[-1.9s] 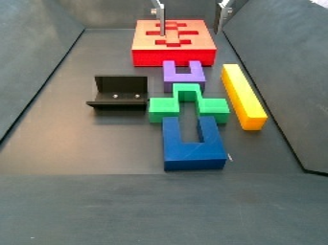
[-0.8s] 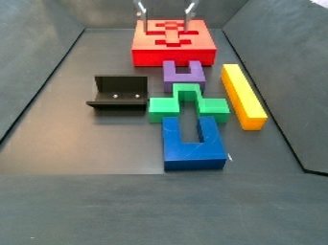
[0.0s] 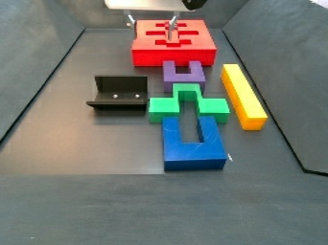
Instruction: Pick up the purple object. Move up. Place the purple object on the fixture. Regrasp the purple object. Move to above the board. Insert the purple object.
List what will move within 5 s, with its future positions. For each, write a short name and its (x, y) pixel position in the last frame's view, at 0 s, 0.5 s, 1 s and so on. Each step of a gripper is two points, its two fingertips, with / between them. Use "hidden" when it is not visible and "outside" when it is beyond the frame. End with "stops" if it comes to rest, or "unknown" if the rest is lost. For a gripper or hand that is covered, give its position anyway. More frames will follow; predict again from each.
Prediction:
gripper: (134, 37)/(167, 38) (130, 43)/(161, 44) (138, 52)/(171, 52) (144, 58)/(176, 57) (148, 61)/(179, 60) (151, 63)/(181, 63) (153, 69)/(182, 68) (162, 68)/(175, 67) (161, 66)/(174, 66) (163, 67)/(176, 66) (162, 64)/(176, 64)

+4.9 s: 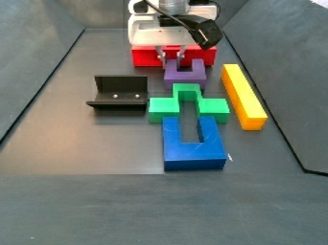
purple U-shaped block: (185, 75) (188, 60) (179, 55) (154, 39) (136, 30) (127, 25) (122, 33) (119, 51) (121, 67) (122, 75) (121, 77)
gripper: (163, 66)/(176, 66) (164, 52)/(178, 52) (156, 45)/(170, 46) (132, 29)/(148, 31) (110, 7)/(127, 10) outside/(115, 1) (89, 7)/(108, 9) (89, 34)/(107, 36) (94, 52)/(112, 52) (98, 58)/(115, 58) (93, 60)/(110, 61)

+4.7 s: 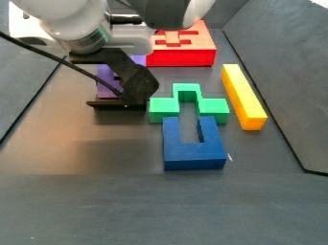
gripper: (95, 59)/(113, 59) (93, 61)/(110, 61) (80, 56)/(119, 57) (69, 26)/(112, 28) (66, 12)/(108, 17) (59, 1)/(100, 8) outside/(95, 1) outside (65, 1)/(105, 11) (70, 11)/(110, 21) (73, 18)/(112, 26)

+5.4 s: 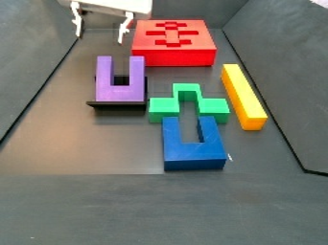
purple U-shaped block: (120, 79) (120, 79) (120, 79) (120, 79) (121, 79) (121, 79) (121, 79) (121, 78) (121, 78) (122, 77) (112, 30)
gripper: (79, 37)/(118, 43) (86, 49)/(123, 53) (89, 63)/(125, 66) (86, 65)/(123, 68) (88, 66)/(124, 69) (87, 66)/(123, 69) (93, 65)/(116, 67) (98, 65)/(115, 66) (98, 64)/(114, 66) (100, 64)/(116, 66) (87, 15)/(106, 17)

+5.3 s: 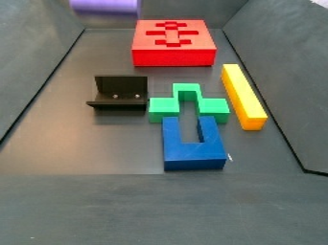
purple U-shaped block: (106, 1) hidden hidden hidden hidden hidden hidden (168, 1) (171, 2) stops

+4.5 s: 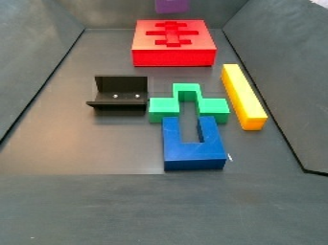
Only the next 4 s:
purple U-shaped block: (172, 2) (173, 3) (173, 5) (173, 7) (172, 10) (172, 11) (172, 11) (171, 15) (171, 23)
gripper: outside outside outside outside outside outside outside (152, 3)/(164, 4) (153, 13)/(164, 14)

